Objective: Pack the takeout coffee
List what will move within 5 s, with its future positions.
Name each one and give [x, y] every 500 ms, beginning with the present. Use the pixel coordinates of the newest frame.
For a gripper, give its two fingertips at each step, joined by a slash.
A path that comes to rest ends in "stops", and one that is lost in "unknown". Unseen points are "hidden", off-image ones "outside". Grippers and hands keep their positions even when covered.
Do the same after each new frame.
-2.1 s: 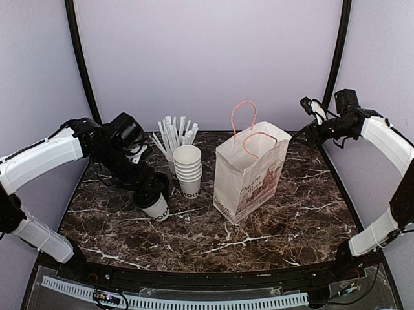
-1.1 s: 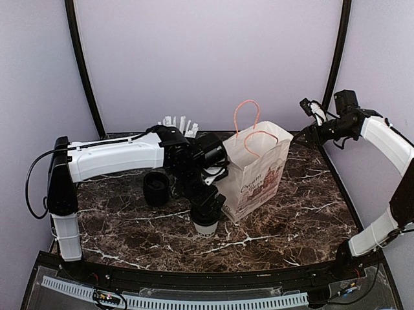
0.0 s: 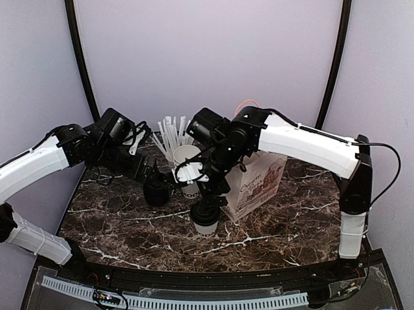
white coffee cup with black lid: [205, 218] [205, 218] [205, 218] [204, 215] [205, 182] [229, 92] [284, 85] [291, 95] [275, 120] [256, 146] [245, 154]
paper bag with orange handles: [251, 170] [251, 170] [251, 170] [251, 170] [251, 170] [251, 170] [251, 170] [250, 171] [245, 177] [235, 186] [230, 189]
robot's left gripper: [134, 165]/[158, 174] [123, 168]/[147, 176] [125, 172]/[149, 179] [126, 172]/[150, 179] [131, 159]/[156, 166] [161, 147]/[183, 151] [219, 123]/[237, 125] [231, 139]/[237, 141] [232, 146]/[233, 146] [220, 157]/[220, 157] [218, 167]/[219, 167]
robot's right gripper: [201, 211]/[190, 182] [207, 220]/[194, 193] [212, 224]/[199, 200] [212, 225]/[201, 204] [210, 193]/[198, 165] [237, 105]/[239, 77] [290, 93]/[303, 74] [294, 102]/[306, 83] [289, 129]/[293, 105] [264, 159]/[261, 134] [254, 177]/[248, 151]

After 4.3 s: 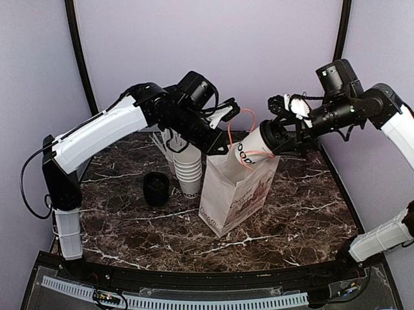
white coffee cup with black lid: [260, 143] [249, 151] [239, 159] [235, 171] [237, 186] [242, 191] [246, 192] [244, 192] [241, 194] [237, 193] [232, 193]
paper bag with orange handles: [237, 185] [232, 188] [227, 191] [227, 193] [230, 194] [232, 195] [234, 200] [234, 200] [235, 208] [232, 209] [228, 198]
robot's left gripper: [226, 152]/[227, 153] [218, 164]/[218, 165] [211, 162]/[212, 163] [208, 161]/[208, 161] [193, 146]/[206, 166] [189, 133]/[206, 144] [216, 142]/[230, 151] [221, 151]/[233, 159] [224, 151]/[235, 160] [222, 151]/[233, 160] [220, 153]/[230, 162]
robot's right gripper: [274, 152]/[273, 126] [257, 166]/[253, 140] [253, 172]/[248, 146] [241, 180]/[235, 153] [243, 203]/[233, 176] [254, 200]/[247, 173] [257, 202]/[249, 176] [253, 205]/[243, 180] [255, 215]/[243, 192] [248, 209]/[238, 186] [242, 208]/[233, 186]

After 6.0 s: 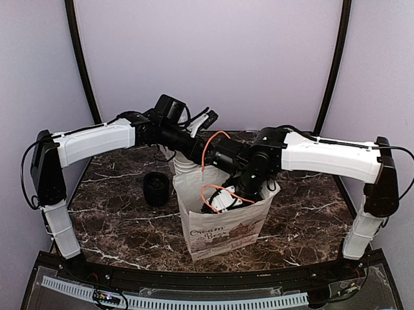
white coffee cup with black lid: hidden hidden hidden hidden hidden [242, 227] [242, 227] [242, 227] [242, 227] [239, 199] [246, 198]
paper bag with orange handles: [224, 212] [225, 217] [226, 218] [225, 219] [225, 221] [227, 222] [228, 222] [228, 222] [228, 222] [226, 195] [237, 193]
robot's left gripper: [210, 151]/[220, 159] [208, 150]/[219, 157] [207, 151]/[218, 158] [206, 150]/[216, 157] [200, 150]/[211, 158] [198, 151]/[210, 160] [187, 136]/[199, 145] [198, 160]/[206, 173] [203, 183]/[209, 191] [208, 164]/[208, 165] [221, 170]/[221, 171]
robot's right gripper: [242, 223]/[231, 202] [244, 232]/[234, 211] [244, 232]/[232, 212] [239, 231]/[229, 210] [241, 236]/[227, 208] [236, 227]/[221, 197] [240, 213]/[225, 178] [250, 165]/[245, 124] [281, 149]/[287, 119] [284, 142]/[291, 114] [282, 146]/[290, 118]

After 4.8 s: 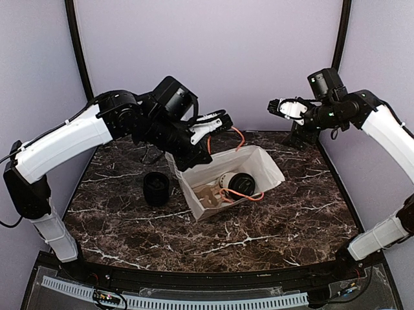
white coffee cup with black lid: [237, 183] [250, 204] [257, 215] hidden hidden hidden hidden hidden hidden hidden hidden
paper bag with orange handles: [225, 181] [240, 198] [246, 208] [243, 189] stops
brown cardboard cup carrier: [218, 192] [227, 205] [234, 214] hidden hidden hidden hidden hidden hidden hidden hidden
white paper-wrapped straw: hidden hidden hidden hidden [164, 152] [164, 152] [164, 152] [164, 152] [161, 146] [151, 119] [181, 122]
robot's left gripper: [210, 160]/[211, 161] [229, 179]/[229, 180] [235, 179]/[236, 185] [221, 129]/[235, 153] [157, 95]/[171, 99] [142, 134]/[153, 129] [148, 141]/[156, 137] [154, 145]/[158, 143] [151, 135]/[151, 134] [126, 99]/[127, 99] [151, 102]/[151, 101]
robot's right gripper: [283, 143]/[291, 115] [282, 148]/[289, 121] [282, 152]/[289, 125] [283, 150]/[290, 124] [301, 143]/[316, 128] [301, 147]/[317, 137] [299, 149]/[315, 139] [297, 150]/[313, 141] stops

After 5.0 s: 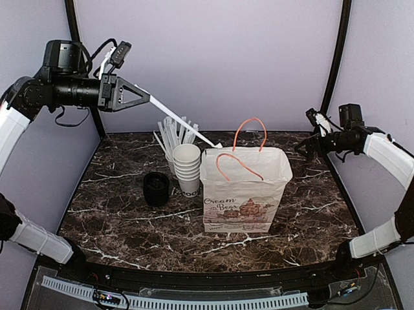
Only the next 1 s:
white paper-wrapped straw: [179, 119] [214, 171] hidden
robot's left gripper: [149, 98]/[149, 98] [203, 144]/[206, 146] [160, 127]/[182, 141]
robot's right gripper: [296, 149]/[311, 140] [296, 150]/[311, 142] [306, 127]/[323, 122]

